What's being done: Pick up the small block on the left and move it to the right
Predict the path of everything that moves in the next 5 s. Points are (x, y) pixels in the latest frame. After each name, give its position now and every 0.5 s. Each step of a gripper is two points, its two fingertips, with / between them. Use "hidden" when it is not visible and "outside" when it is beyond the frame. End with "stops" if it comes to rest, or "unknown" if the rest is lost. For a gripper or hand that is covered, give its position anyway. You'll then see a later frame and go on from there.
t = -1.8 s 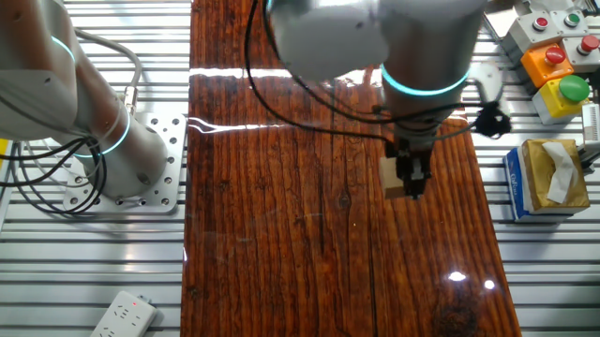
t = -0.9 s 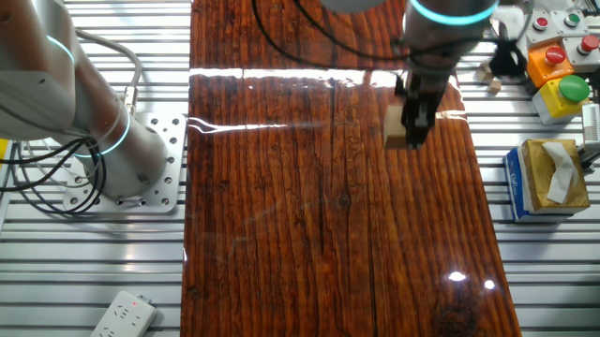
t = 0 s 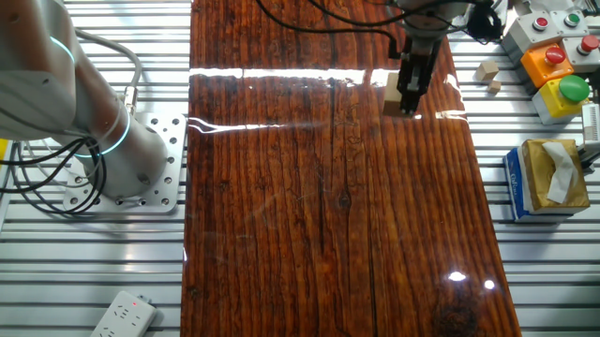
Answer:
wooden block: (398, 95) (408, 84) (423, 63) (427, 54) stops
gripper: (413, 86)/(408, 111) (425, 72)/(420, 98) (436, 55)/(432, 81) (442, 43)/(438, 68) (442, 41)/(437, 67) (443, 42)/(439, 67) (444, 41)/(439, 66) (445, 40)/(440, 65) (444, 41)/(440, 65) (440, 41)/(442, 65) (438, 41)/(445, 66)

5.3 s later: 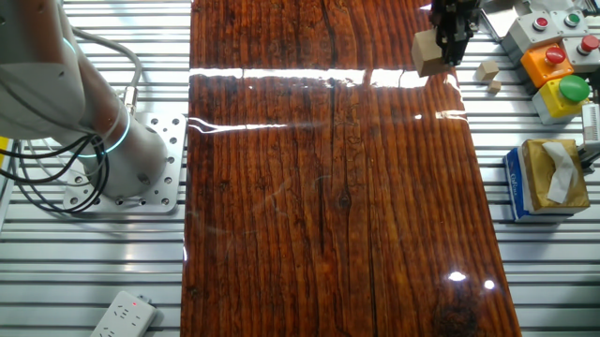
wooden block: (430, 52) (431, 52) (431, 52) (430, 51) (429, 51) (431, 43) (433, 34) (427, 22) (416, 11) (407, 5) (402, 3)
gripper: (438, 41)/(445, 66) (439, 40)/(444, 65) (439, 40)/(444, 66) (439, 40)/(444, 65) (439, 40)/(445, 65) (435, 42)/(441, 66) (440, 26)/(445, 50) (434, 10)/(437, 34) (425, 2)/(427, 24) outside/(413, 17) outside/(405, 12)

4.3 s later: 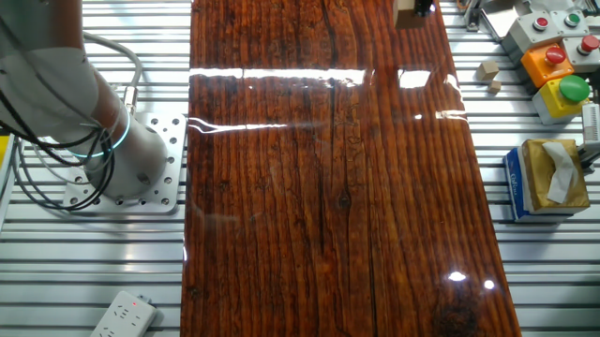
wooden block: (409, 6) (404, 4) (399, 2) (395, 1) (394, 3) (392, 7) (391, 11) (389, 13) (389, 14) stops
gripper: outside/(416, 19) outside/(407, 14) outside/(404, 11) outside/(403, 13) outside/(402, 18) (401, 2)/(400, 22) (400, 6)/(398, 26) (399, 7)/(397, 27) (399, 7)/(397, 27) (398, 9)/(396, 29) (396, 12)/(393, 31)

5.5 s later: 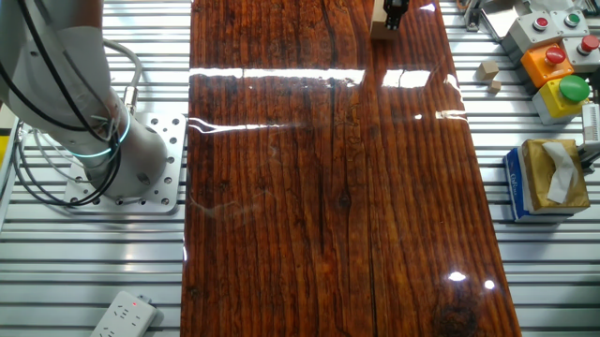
gripper: (395, 13)/(392, 33) (394, 15)/(391, 34) (393, 16)/(389, 35) (393, 16)/(390, 36) (393, 16)/(389, 36) (393, 16)/(389, 36) (393, 16)/(389, 36) (393, 16)/(390, 36) (395, 6)/(393, 35) outside/(396, 32) (401, 3)/(402, 25)

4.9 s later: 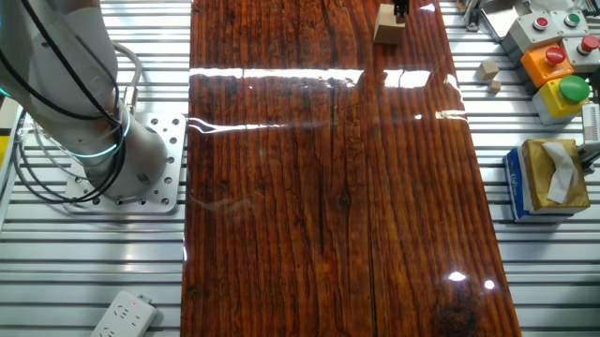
gripper: (401, 1)/(402, 23) (407, 19)/(410, 35) (414, 39)/(415, 43) (419, 52)/(419, 52) (418, 57)/(418, 57) (420, 54)/(420, 54) stops

